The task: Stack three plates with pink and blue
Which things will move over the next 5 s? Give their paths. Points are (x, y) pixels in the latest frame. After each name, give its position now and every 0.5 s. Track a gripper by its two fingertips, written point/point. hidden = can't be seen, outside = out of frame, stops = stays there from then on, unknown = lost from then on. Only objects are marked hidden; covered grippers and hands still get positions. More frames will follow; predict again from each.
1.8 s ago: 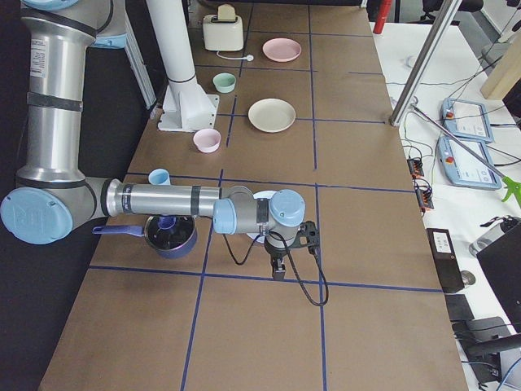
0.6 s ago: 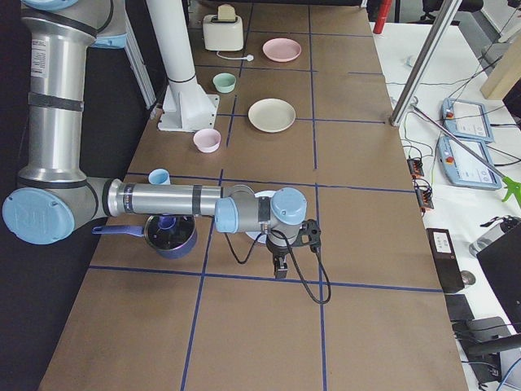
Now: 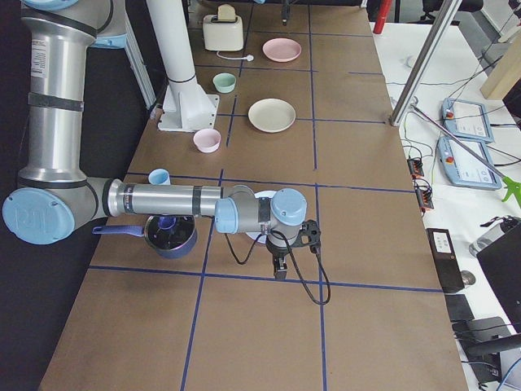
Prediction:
pink plate: (282, 50) (282, 50) (283, 51) (287, 54) (291, 57) (294, 76) (280, 101) (271, 110) stops
robot's left gripper: (286, 22)/(284, 27) (285, 36)/(284, 42) (284, 42)/(283, 44) (283, 44)/(283, 44) (288, 48)/(288, 48) (294, 65)/(294, 65) (279, 90)/(279, 90) (269, 98)/(269, 98) (275, 89)/(274, 94) (298, 52)/(295, 59) (294, 8)/(290, 13)

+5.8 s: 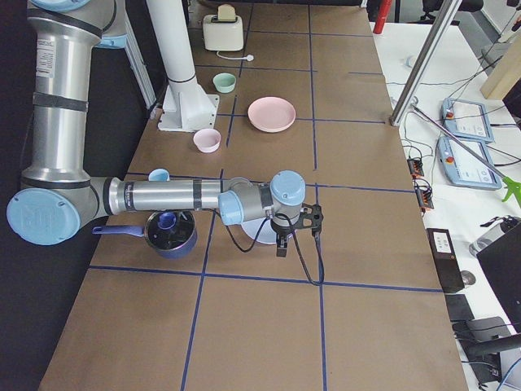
blue plate: (269, 217) (269, 217) (271, 211) (277, 193) (283, 175) (286, 155) (279, 133) (271, 111) stops
robot's right gripper: (282, 226)/(281, 252) (283, 229)/(281, 253) (275, 231)/(273, 252) (270, 237)/(269, 241) (272, 221)/(272, 222) (286, 169)/(286, 170) (279, 132)/(279, 133) (264, 125)/(264, 126) (267, 124)/(264, 133) (289, 131)/(285, 148) (307, 170)/(310, 189)

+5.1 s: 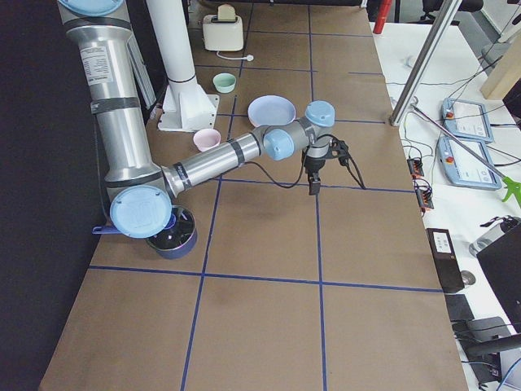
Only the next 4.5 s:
robot's left gripper: (274, 2)/(270, 7) outside stops
robot's right gripper: (308, 175)/(312, 194) (306, 225)/(315, 250) (278, 258)/(283, 286) (274, 257)/(278, 285) stops

